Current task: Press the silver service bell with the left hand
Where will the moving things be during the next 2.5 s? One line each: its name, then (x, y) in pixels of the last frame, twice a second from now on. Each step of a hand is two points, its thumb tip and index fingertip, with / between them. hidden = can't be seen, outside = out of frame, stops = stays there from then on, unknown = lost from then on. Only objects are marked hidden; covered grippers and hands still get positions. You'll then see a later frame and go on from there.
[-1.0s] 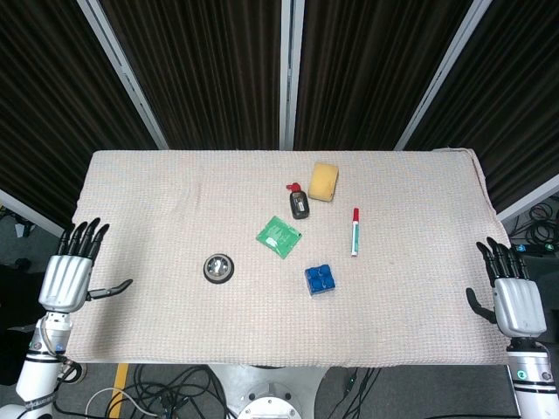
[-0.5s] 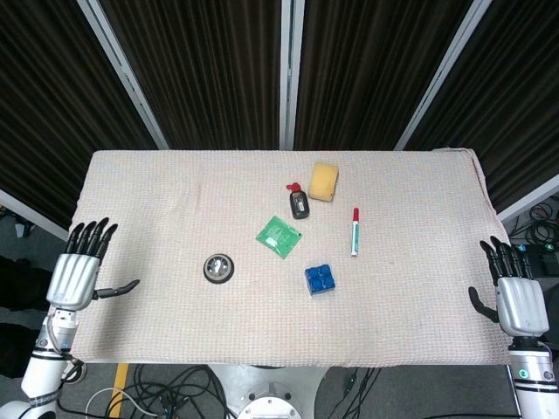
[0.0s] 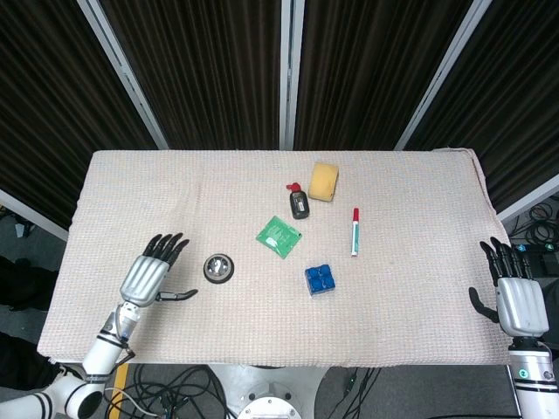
left robot hand: (197, 291)/(189, 240) (227, 298)/(223, 250) (234, 299)/(229, 252) (234, 297)/(229, 250) (231, 295)/(226, 247) (226, 287)/(219, 238)

